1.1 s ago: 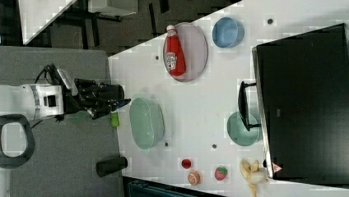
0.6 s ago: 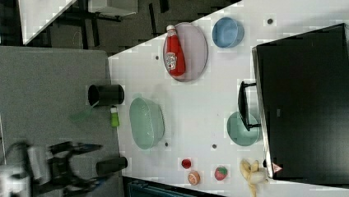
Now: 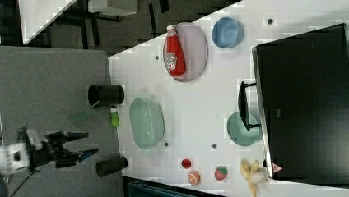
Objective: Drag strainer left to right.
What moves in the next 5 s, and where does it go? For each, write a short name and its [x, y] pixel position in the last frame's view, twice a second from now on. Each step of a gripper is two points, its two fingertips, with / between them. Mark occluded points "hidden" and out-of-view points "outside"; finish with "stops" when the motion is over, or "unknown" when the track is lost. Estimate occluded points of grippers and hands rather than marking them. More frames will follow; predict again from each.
green oval strainer: [146, 123] [146, 123] [146, 123] [146, 123] [147, 124] [149, 126] [156, 124] [170, 123] [184, 122] [196, 121] [199, 121]
black robot gripper: [88, 135]/[99, 150] [110, 130]/[118, 146] [131, 126]/[137, 143] [150, 122]/[153, 140] [152, 121]/[155, 141] [153, 118]/[157, 139] [162, 113]/[164, 135] [176, 112]/[178, 136] [193, 110]/[194, 135] [204, 108]/[205, 134] [195, 107]/[197, 133]

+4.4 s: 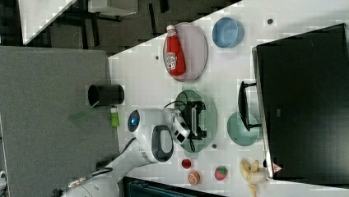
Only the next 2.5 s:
green oval strainer: [196, 121] [198, 121] [201, 121] [204, 121] stops
black robot gripper: [206, 108]/[207, 134] [197, 107]/[199, 133] [188, 106]/[191, 132] [179, 106]/[183, 130] [124, 120]/[134, 146] [87, 129]/[102, 157]

